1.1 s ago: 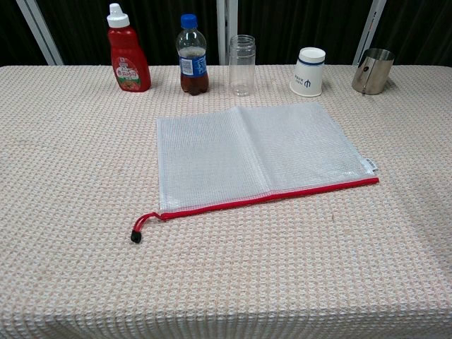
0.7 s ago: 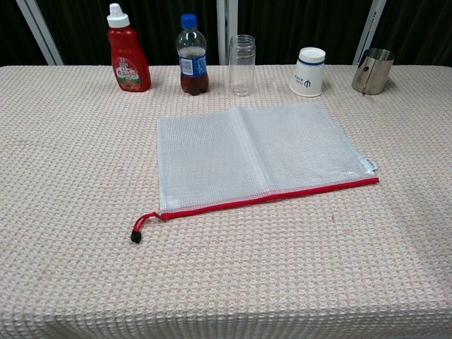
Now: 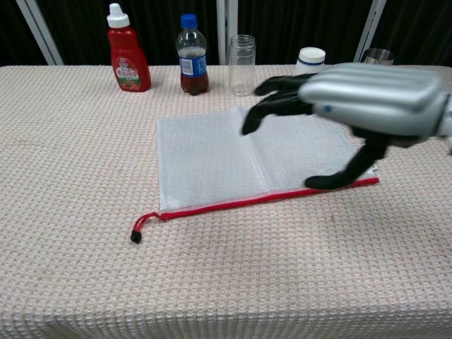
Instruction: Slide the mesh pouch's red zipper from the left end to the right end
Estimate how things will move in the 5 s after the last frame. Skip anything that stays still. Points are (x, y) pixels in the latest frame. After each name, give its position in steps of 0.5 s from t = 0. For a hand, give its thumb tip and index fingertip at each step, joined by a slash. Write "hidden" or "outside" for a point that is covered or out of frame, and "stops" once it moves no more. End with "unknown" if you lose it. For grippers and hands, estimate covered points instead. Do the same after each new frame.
white mesh pouch with red zipper: (255, 157) (255, 157) (255, 157) (255, 157) (255, 156) (253, 147) (249, 137) (244, 135) (241, 136) (239, 138) (237, 128)
left robot hand: outside outside outside outside outside (20, 161)/(52, 111) (108, 156)/(139, 101) (136, 144)/(153, 107) (151, 141)/(157, 124) (159, 141)/(153, 129) (152, 130)/(148, 108)
right robot hand: (307, 183)/(245, 132) (183, 220)/(145, 204) (148, 230)/(127, 225) (135, 229)/(128, 228) (126, 214)/(120, 215) (123, 155)/(118, 156) (119, 108)/(113, 108) (112, 100)/(105, 99) (109, 100)/(102, 98) (111, 99)/(103, 97) (141, 105)/(133, 102)

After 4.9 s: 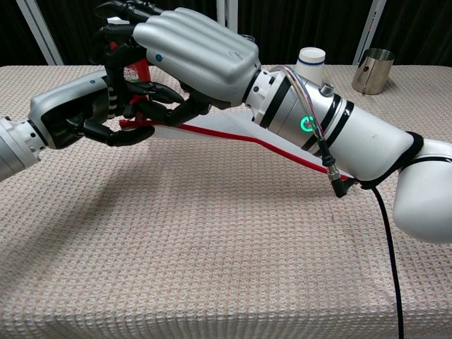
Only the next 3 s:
white mesh pouch with red zipper: (239, 128) (233, 129) (225, 131) (203, 125) (185, 119) (182, 122) (189, 134)
left robot hand: (153, 130)/(150, 107) (145, 128)/(139, 109) (136, 119)/(127, 103) (112, 109)/(101, 95) (90, 114)/(80, 102) (86, 129)/(80, 117) (42, 143)/(54, 107)
right robot hand: (136, 105)/(129, 102) (160, 104)/(153, 103) (190, 112)/(184, 113) (240, 128)/(234, 130) (308, 135)/(300, 136) (333, 150)/(326, 151) (376, 146)/(356, 101)

